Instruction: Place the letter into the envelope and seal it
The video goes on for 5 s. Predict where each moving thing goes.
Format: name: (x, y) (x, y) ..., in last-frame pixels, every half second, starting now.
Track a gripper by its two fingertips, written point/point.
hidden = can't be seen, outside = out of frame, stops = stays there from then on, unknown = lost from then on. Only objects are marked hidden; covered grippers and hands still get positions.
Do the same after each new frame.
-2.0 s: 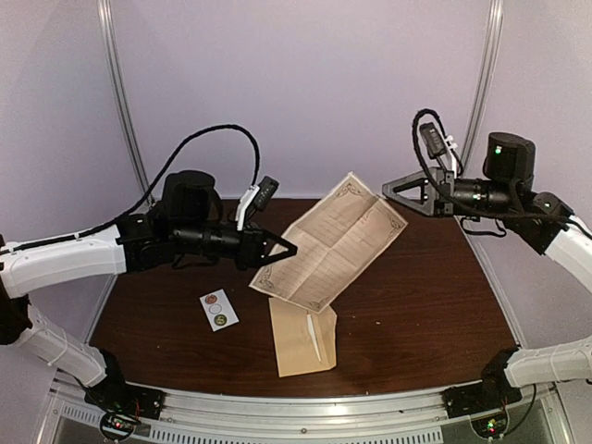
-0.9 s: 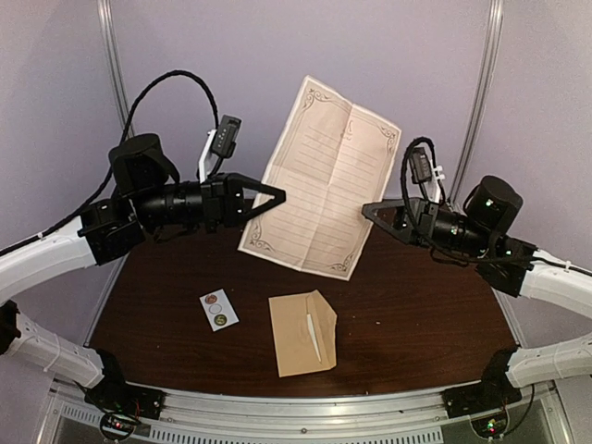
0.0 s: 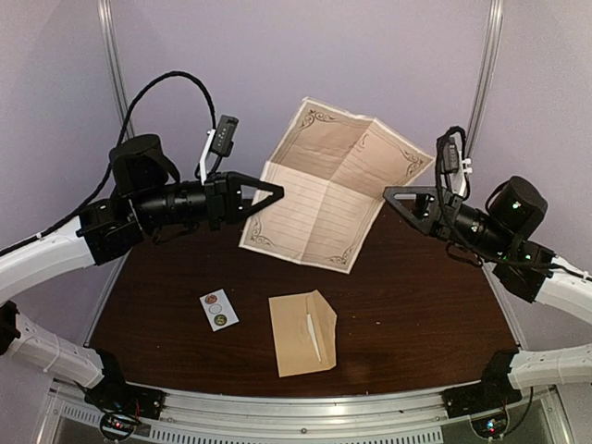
cream letter paper: (329, 184) (308, 219) (309, 246) (311, 272) (315, 277) (319, 271) (335, 224) (336, 202) (334, 202) (330, 201) (324, 195)
robot's left gripper: (282, 191)/(282, 191) (278, 200)/(278, 200) (291, 226)/(291, 227) (302, 247)/(302, 247) (305, 244)/(305, 244) (307, 234)/(307, 240) (259, 190)/(268, 192) (307, 216)/(309, 223) (305, 204)/(305, 205) (299, 202)/(299, 202) (291, 197)/(291, 197)
robot's right gripper: (385, 190)/(382, 190) (432, 168)/(421, 165) (384, 177)/(386, 174) (354, 228)/(352, 221) (334, 259)/(331, 254) (331, 258)/(331, 258) (363, 206)/(363, 206) (363, 182)/(363, 182) (362, 184)/(362, 184) (362, 189)/(362, 189) (362, 202)/(360, 199)

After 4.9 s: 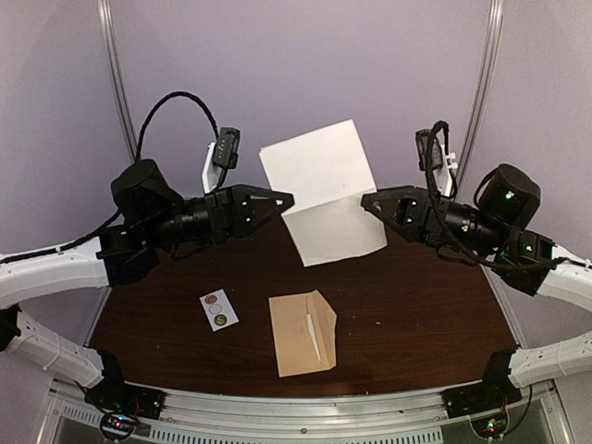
cream letter paper: (324, 194) (327, 200) (343, 230) (327, 251) (322, 262) (322, 242) (320, 210) (317, 206) (319, 207) (322, 214) (319, 226)
robot's left gripper: (293, 199)/(293, 199) (287, 195)/(287, 196) (259, 187)/(262, 187) (296, 199)/(303, 213) (312, 244)/(314, 250) (308, 254)/(308, 254) (304, 202)/(304, 202) (298, 199)/(298, 199) (299, 200)/(299, 200) (302, 215)/(303, 216) (305, 222)/(305, 222)
robot's right gripper: (363, 199)/(360, 197) (358, 212)/(358, 212) (365, 211)/(365, 211) (339, 233)/(339, 233) (332, 243)/(332, 243) (347, 219)/(362, 214) (347, 217)/(359, 222) (330, 206)/(330, 211) (333, 198)/(333, 198) (336, 200)/(336, 200) (328, 219)/(330, 218)

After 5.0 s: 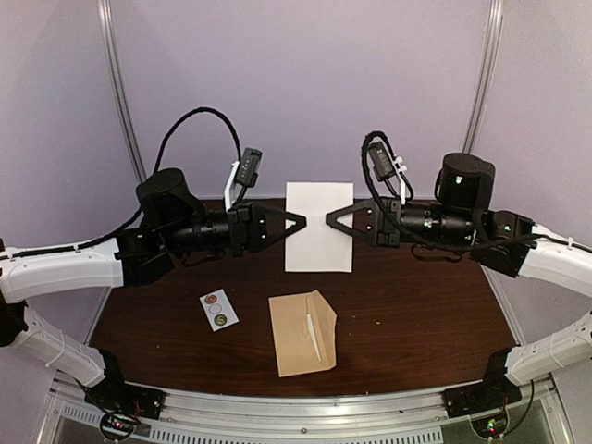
cream letter paper: (319, 227) (318, 221) (319, 224) (329, 247) (337, 290) (336, 306) (339, 315) (341, 321) (339, 328) (334, 331) (329, 333)
robot's left gripper: (305, 221)/(305, 221) (304, 216)/(304, 216) (304, 216)/(304, 216) (283, 245)/(296, 246) (257, 315)/(273, 312) (264, 333)/(277, 330) (265, 340)/(278, 337) (271, 339)/(281, 338) (274, 340)/(283, 338) (276, 340)/(284, 339) (278, 340)/(286, 339)
robot's right gripper: (327, 219)/(330, 219) (324, 220)/(325, 221) (320, 219)/(320, 219) (337, 234)/(337, 234) (337, 288)/(337, 288) (336, 303)/(336, 303) (339, 312)/(339, 312) (342, 320)/(342, 320) (342, 326)/(342, 326) (338, 331)/(338, 331) (331, 332)/(331, 332)

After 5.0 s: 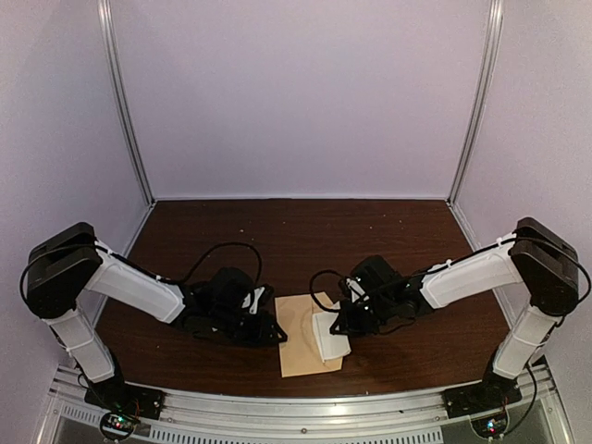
cream letter paper: (328, 333) (321, 333) (322, 331) (323, 332) (323, 333) (320, 333) (316, 334) (308, 335) stops
robot's left gripper: (278, 340)/(286, 339) (281, 340)/(289, 339) (276, 337)/(284, 335) (272, 332)/(282, 330) (274, 331)/(284, 330) (275, 335)/(282, 334) (276, 335)/(282, 334) (277, 335)/(283, 334) (274, 333)/(282, 331) (269, 345)/(278, 343) (270, 347)/(277, 346)
robot's right gripper: (331, 332)/(331, 332) (322, 332)/(322, 332) (317, 322)/(328, 324) (323, 312)/(337, 314) (331, 325)/(341, 326) (332, 330)/(336, 330) (325, 331)/(327, 331) (317, 333)/(319, 333) (316, 330)/(323, 331) (319, 345)/(328, 346) (317, 347)/(325, 348)

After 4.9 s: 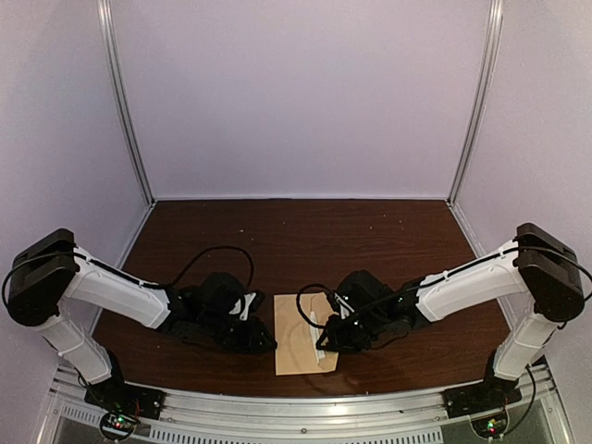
cream letter paper: (304, 336) (302, 335) (301, 335) (301, 335) (298, 336) (295, 336) (300, 337) (317, 338) stops
brown envelope: (306, 334) (305, 333) (305, 333) (307, 333) (303, 334) (299, 335) (301, 336) (316, 337) stops
robot's left gripper: (269, 347)/(276, 346) (273, 349)/(277, 349) (274, 351)/(277, 351) (276, 352)/(278, 352) (276, 330)/(284, 328) (267, 329)/(275, 328) (274, 334)/(280, 333) (294, 339)/(299, 339) (273, 301)/(285, 299) (207, 304)/(222, 297) (200, 319)/(217, 311)
robot's right gripper: (317, 347)/(325, 348) (318, 349)/(321, 350) (316, 350)/(316, 351) (313, 349)/(316, 350) (318, 311)/(332, 314) (346, 324)/(357, 326) (326, 328)/(334, 329) (320, 334)/(324, 335) (314, 322)/(322, 323) (294, 296)/(306, 298) (290, 300)/(302, 303)

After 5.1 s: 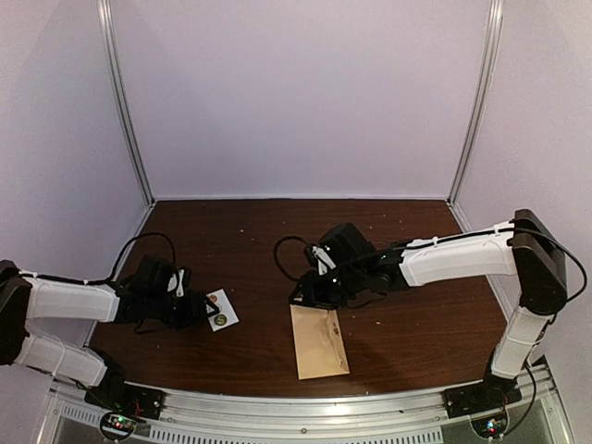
white sheet of seal stickers: (219, 310) (227, 307) (243, 303) (248, 302) (248, 299) (246, 299) (240, 303) (242, 276) (260, 264) (271, 261) (274, 264)
robot's left gripper: (202, 318)/(218, 310) (212, 308)/(225, 303) (230, 307)/(239, 306) (234, 305)/(242, 304) (238, 304)/(246, 303) (240, 305)/(246, 304) (238, 310)/(238, 310) (237, 281)/(238, 281) (256, 262)/(257, 262) (266, 271)/(267, 272) (270, 272)/(271, 272)
robot's right gripper: (290, 301)/(302, 303) (283, 306)/(295, 308) (270, 308)/(282, 312) (261, 298)/(273, 301) (253, 297)/(264, 301) (253, 299)/(261, 303) (255, 300)/(263, 304) (270, 264)/(284, 269) (266, 262)/(278, 263) (272, 257)/(281, 257) (279, 254)/(279, 254)

